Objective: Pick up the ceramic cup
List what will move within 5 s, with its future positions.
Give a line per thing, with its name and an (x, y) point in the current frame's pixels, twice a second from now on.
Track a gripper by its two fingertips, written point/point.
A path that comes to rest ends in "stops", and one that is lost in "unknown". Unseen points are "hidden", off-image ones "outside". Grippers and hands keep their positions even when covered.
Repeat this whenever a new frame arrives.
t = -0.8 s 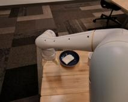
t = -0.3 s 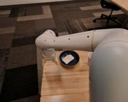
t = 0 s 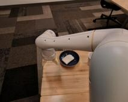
robot's right gripper: (45, 67)/(57, 65) (45, 67)/(57, 65) (45, 67)/(57, 65) (45, 67)/(57, 65) (45, 67)/(57, 65) (45, 67)/(57, 65) (45, 67)/(57, 65) (49, 65)/(61, 63) (56, 60)/(68, 59) (61, 57)/(72, 55) (61, 57)/(72, 55)

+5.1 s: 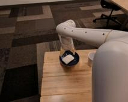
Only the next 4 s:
white ceramic cup: (93, 59) (93, 59) (93, 59) (93, 59) (93, 59) (93, 59) (93, 59) (93, 59) (92, 56)
robot's right gripper: (61, 57)/(73, 55) (69, 55)/(81, 52) (76, 54)/(87, 51) (81, 57)/(92, 53) (82, 59)/(91, 55) (82, 62)/(91, 56) (83, 62)/(90, 58) (87, 60)/(88, 59) (86, 56)/(86, 56)

